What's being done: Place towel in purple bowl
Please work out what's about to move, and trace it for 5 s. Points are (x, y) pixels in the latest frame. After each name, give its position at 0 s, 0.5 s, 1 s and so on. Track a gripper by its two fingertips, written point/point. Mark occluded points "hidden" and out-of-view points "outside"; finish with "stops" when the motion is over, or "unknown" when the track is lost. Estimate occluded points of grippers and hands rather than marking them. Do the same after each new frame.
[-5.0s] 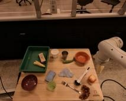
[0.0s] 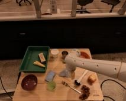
robot's right gripper: (71, 78)/(65, 66) (69, 77)/(62, 66) (68, 78)/(61, 67) (67, 77)/(61, 68) (66, 76)/(62, 70) (62, 72)/(61, 71) (64, 75)/(60, 69) (65, 77)/(58, 67) (63, 76)/(57, 66) (65, 77)/(58, 66) (65, 77)/(58, 67)

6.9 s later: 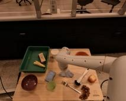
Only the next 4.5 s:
crumpled gray-blue towel: (66, 73) (66, 73) (66, 73) (66, 73) (66, 73) (66, 73) (66, 73) (66, 73) (65, 72) (62, 71)
robot's right gripper: (62, 73)/(60, 69) (64, 77)/(58, 67) (65, 77)/(59, 66) (66, 78)/(60, 67) (67, 78)/(62, 68) (66, 76)/(64, 71) (66, 73)/(65, 72) (65, 73)/(65, 72) (65, 71)/(65, 71) (63, 70)/(62, 70)

